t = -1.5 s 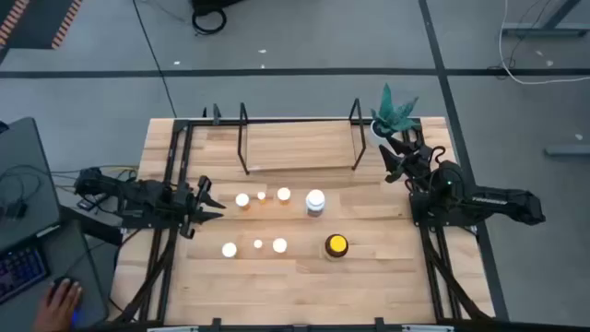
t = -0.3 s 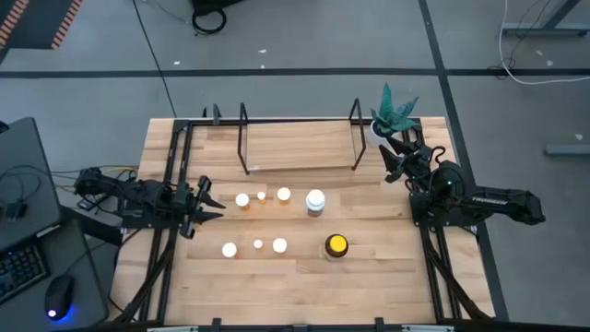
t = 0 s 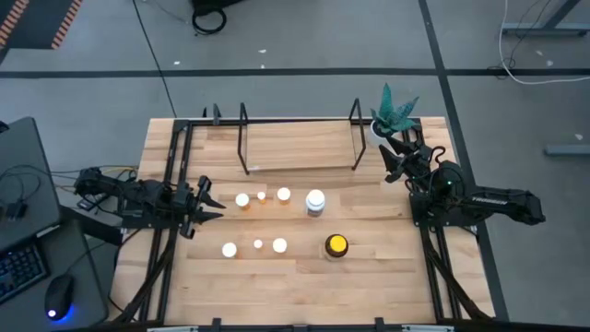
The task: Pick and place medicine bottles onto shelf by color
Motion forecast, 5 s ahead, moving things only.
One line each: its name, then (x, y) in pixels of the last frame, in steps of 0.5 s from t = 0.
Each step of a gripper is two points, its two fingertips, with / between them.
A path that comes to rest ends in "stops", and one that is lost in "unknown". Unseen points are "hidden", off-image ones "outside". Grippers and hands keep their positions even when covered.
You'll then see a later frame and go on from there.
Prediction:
large white-capped bottle: (315, 203) (315, 203) (315, 203) (315, 203) (315, 203) (315, 203) (315, 203) (315, 203) (315, 202) (315, 201) (317, 182)
robot's right gripper: (379, 145)/(386, 137) (379, 145)/(386, 137) (379, 145)/(386, 137) (379, 145)/(385, 137) (367, 177)/(367, 164) (348, 178)/(349, 166) (327, 194)/(327, 181) (320, 207)/(320, 187) (314, 211)/(312, 189) (314, 211)/(313, 192) (314, 189)/(315, 171)

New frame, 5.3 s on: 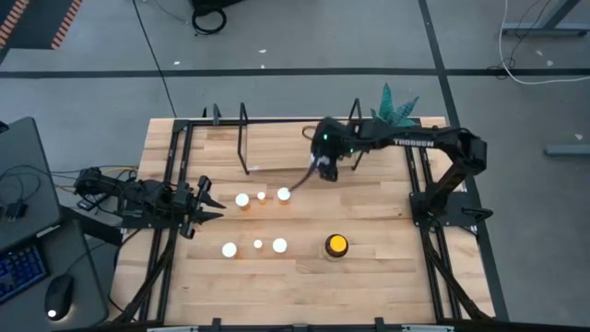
large white-capped bottle: (321, 160) (329, 131) (328, 122) (334, 117) stops
robot's right gripper: (317, 167)/(321, 150) (325, 136)/(332, 120) (323, 129)/(328, 115) (331, 125)/(337, 111) (332, 127)/(338, 111) (333, 129)/(339, 113) (333, 125)/(339, 109) (331, 121)/(337, 104) (313, 150)/(315, 131) (309, 206)/(308, 185) (320, 248)/(319, 224)

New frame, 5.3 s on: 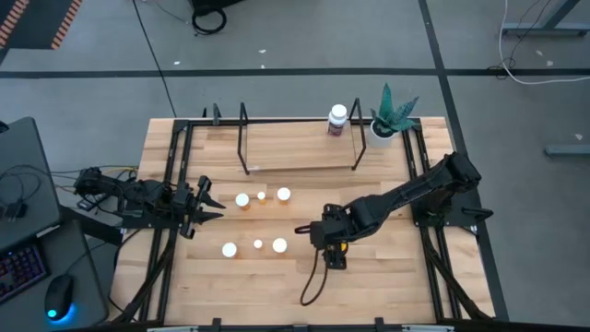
brown bottle with yellow cap: (336, 246) (338, 246) (343, 245) (348, 244) (341, 226) (333, 191) (335, 170) (338, 149) stops
robot's right gripper: (323, 255)/(324, 231) (328, 255)/(332, 233) (335, 258)/(339, 237) (339, 256)/(342, 235) (331, 239)/(333, 219) (322, 203)/(324, 183) (325, 167)/(327, 148) (328, 160)/(331, 142) (329, 156)/(333, 138) (330, 153)/(334, 132) (318, 141)/(322, 119)

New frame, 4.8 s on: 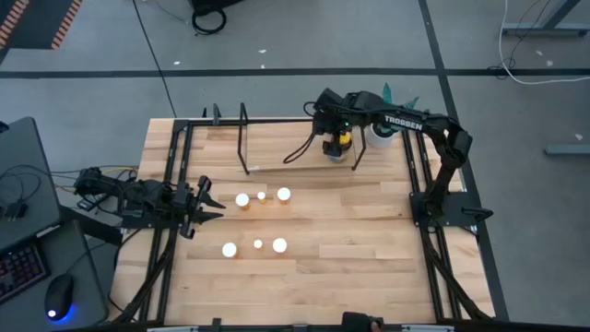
robot's right gripper: (324, 147)/(328, 125) (304, 139)/(307, 117) (282, 156)/(283, 132) (278, 180)/(277, 156) (274, 194)/(271, 168) (268, 209)/(265, 184) (269, 218)/(266, 195) (270, 220)/(266, 196) (276, 206)/(274, 184) (281, 202)/(281, 182) (282, 199)/(282, 184)

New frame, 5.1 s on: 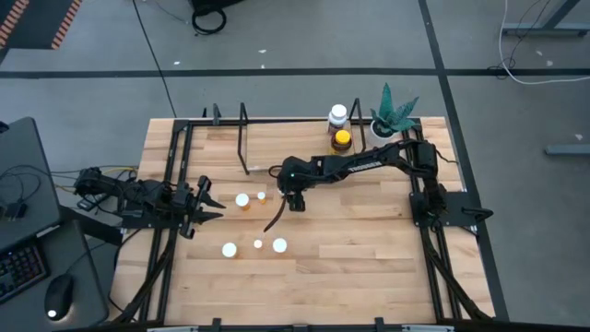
orange pill bottle with white cap: (285, 195) (285, 186) (296, 150) (299, 131) (302, 125) (305, 127) (309, 129) (310, 129) (311, 128) hidden hidden
robot's right gripper: (282, 198)/(282, 184) (283, 191)/(284, 179) (293, 156)/(297, 143) (295, 130)/(300, 119) (296, 135)/(301, 125) (303, 134)/(308, 124) (303, 136)/(311, 122) (292, 128)/(300, 113) (298, 130)/(306, 115) (301, 131)/(309, 116) (274, 171)/(274, 155)

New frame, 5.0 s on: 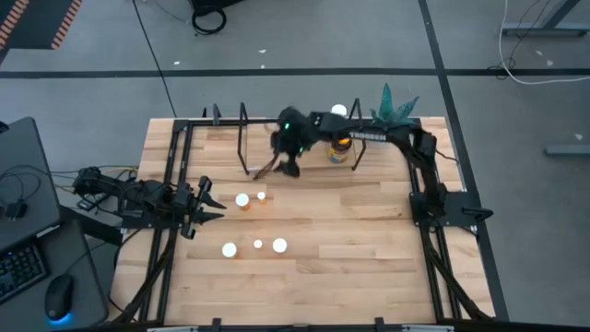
orange pill bottle with white cap: (279, 246) (279, 246) (279, 246) (279, 246) (280, 243) (280, 239) (281, 231) hidden hidden hidden (310, 153)
robot's right gripper: (274, 171)/(274, 155) (272, 230)/(265, 211) (278, 251)/(271, 233) (280, 261)/(272, 240) (281, 257)/(274, 237) (278, 253)/(273, 238) (278, 237)/(276, 223) (286, 192)/(288, 178) (293, 163)/(298, 151) (300, 155)/(306, 143) (302, 157)/(309, 143)

